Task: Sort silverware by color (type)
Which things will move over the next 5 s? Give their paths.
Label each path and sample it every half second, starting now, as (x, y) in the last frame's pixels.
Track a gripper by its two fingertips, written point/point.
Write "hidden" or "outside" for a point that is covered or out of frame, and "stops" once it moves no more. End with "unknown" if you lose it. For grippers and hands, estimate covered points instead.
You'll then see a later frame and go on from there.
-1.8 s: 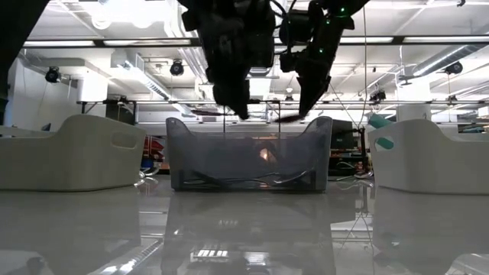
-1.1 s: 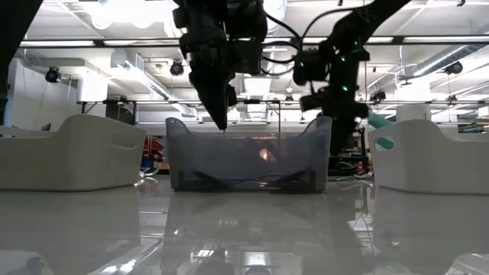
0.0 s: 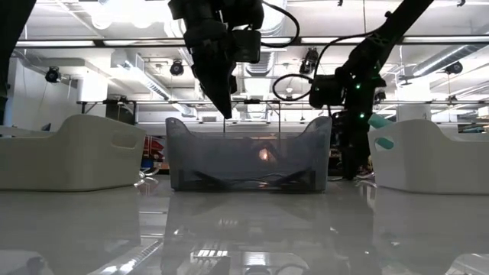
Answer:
dark metal spoon: (353, 177) (349, 177) (318, 151) (293, 124) (276, 93) (273, 87) (272, 86) (271, 84) (269, 83) (270, 83) (262, 91)
robot's left gripper: (226, 117)/(225, 115) (220, 119)/(219, 117) (220, 117)/(221, 115) (246, 52)/(247, 48) (228, 43)/(227, 39) (253, 53)/(254, 51) (233, 70)/(235, 68) (240, 68)/(245, 65) (241, 63)/(248, 58) (245, 61)/(249, 58) (247, 61)/(247, 61)
robot's right gripper: (348, 181)/(346, 179) (343, 179)/(343, 179) (326, 162)/(326, 162) (281, 118)/(281, 118) (263, 87)/(263, 87) (266, 83)/(266, 83) (266, 81)/(266, 81) (265, 81)/(265, 81) (260, 79)/(260, 79) stops

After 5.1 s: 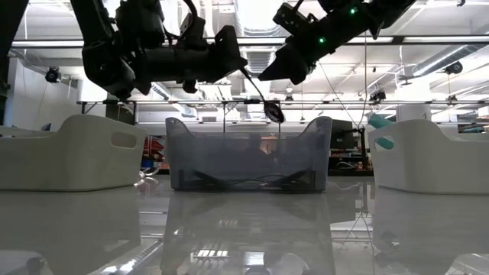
dark metal spoon: (261, 92) (266, 84) (269, 83) (259, 116) (250, 150) (256, 173) stops
robot's left gripper: (246, 62)/(246, 62) (248, 57)/(248, 57) (245, 47)/(245, 47) (247, 68)/(247, 68) (256, 54)/(256, 51) (265, 42)/(265, 37) (171, 135)/(175, 133) (121, 159)/(127, 158) (133, 171)/(139, 171) (128, 167)/(133, 167) (128, 169)/(134, 168)
robot's right gripper: (260, 79)/(261, 78) (278, 62)/(283, 58) (305, 62)/(311, 59) (303, 83)/(307, 80) (301, 92)/(306, 88) (301, 92)/(306, 88) (303, 94)/(307, 90) (303, 94)/(308, 90) (307, 97)/(312, 93) (309, 99)/(314, 95) (304, 103)/(309, 99)

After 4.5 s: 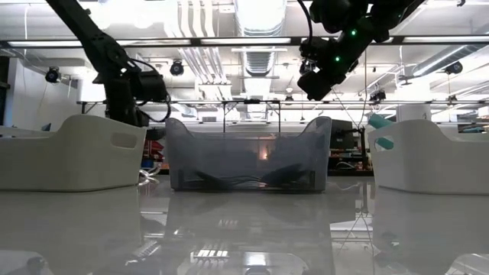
teal-handled spoon: (142, 177) (142, 177) (142, 177) (142, 177) (142, 177) (145, 171) (168, 145) (204, 122) (224, 116) (235, 117) (237, 115)
robot's left gripper: (128, 167)/(133, 167) (128, 169)/(134, 168) (130, 172)/(136, 172) (125, 174)/(131, 175) (120, 177)/(127, 177) (122, 177)/(124, 177) (163, 142)/(164, 142) (212, 116)/(213, 115) (227, 118)/(229, 117) (234, 120)/(236, 120) (233, 118)/(235, 118)
robot's right gripper: (309, 99)/(314, 95) (304, 103)/(309, 99) (304, 103)/(309, 99) (307, 106)/(311, 102) (307, 106)/(311, 102) (307, 106)/(311, 102) (302, 113)/(305, 111) (273, 100)/(278, 106) (250, 95)/(254, 103) (241, 98)/(245, 105) (242, 103)/(246, 110)

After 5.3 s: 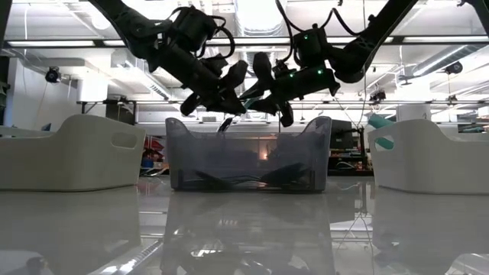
teal-handled spoon: (238, 114) (266, 104) (295, 95) (336, 86) (412, 92) (413, 132) (409, 145) stops
black-handled spoon: (151, 174) (151, 174) (151, 174) (151, 174) (151, 174) (151, 174) (151, 174) (151, 174) (151, 174) (154, 172) (170, 159)
robot's left gripper: (241, 113)/(242, 112) (239, 113)/(241, 112) (246, 112)/(251, 109) (244, 116)/(248, 113) (232, 126)/(236, 124) (213, 128)/(217, 127) (153, 150)/(157, 151) (125, 156)/(129, 158) (117, 171)/(120, 173) (115, 181)/(116, 181) (133, 167)/(133, 167)
robot's right gripper: (241, 100)/(245, 107) (242, 103)/(243, 104) (259, 103)/(260, 104) (309, 70)/(309, 71) (381, 85)/(381, 86) (413, 115)/(412, 119) (359, 95)/(359, 98) (340, 100)/(341, 102) (334, 101)/(337, 102) stops

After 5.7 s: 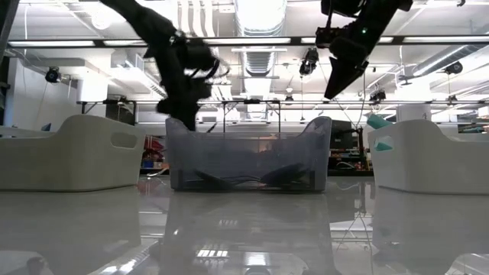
black-handled spoon: (192, 141) (216, 118) (241, 95) (241, 120) (235, 162) (233, 168) stops
black-handled utensil: (155, 174) (155, 174) (155, 174) (155, 174) (155, 174) (155, 174) (155, 174) (155, 174) (155, 174) (159, 164) (185, 129)
robot's left gripper: (193, 138)/(193, 138) (240, 92)/(240, 92) (253, 82)/(253, 82) (238, 116)/(238, 116) (233, 124)/(233, 120) (209, 126)/(209, 124) (163, 155)/(165, 154) (136, 172)/(139, 173) (131, 183)/(134, 184) (145, 172)/(145, 172) (195, 131)/(195, 131)
robot's right gripper: (327, 98)/(329, 99) (317, 93)/(320, 92) (317, 93)/(321, 92) (319, 97)/(323, 96) (324, 105)/(327, 103) (324, 104)/(327, 103) (319, 102)/(322, 101) (314, 98)/(318, 97) stops

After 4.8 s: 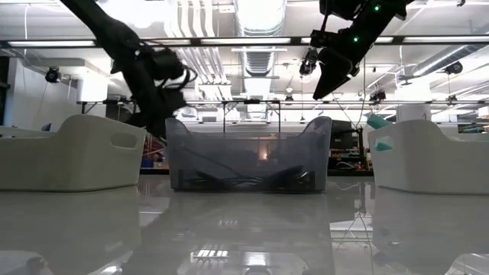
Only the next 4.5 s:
black-handled utensil: (165, 148) (215, 99) (239, 104) (244, 146) (248, 179) stops
robot's left gripper: (171, 148)/(171, 148) (227, 99)/(227, 99) (253, 88)/(253, 88) (249, 95)/(250, 94) (228, 117)/(230, 113) (167, 121)/(170, 122) (111, 153)/(115, 153) (110, 165)/(115, 165) (101, 179)/(106, 180) (108, 179)/(109, 179)
robot's right gripper: (315, 99)/(318, 98) (314, 98)/(318, 98) (314, 98)/(318, 98) (316, 101)/(320, 101) (319, 106)/(324, 106) (332, 125)/(336, 123) (330, 128)/(334, 126) (327, 126)/(330, 124) (327, 126)/(330, 124) (330, 130)/(333, 127)

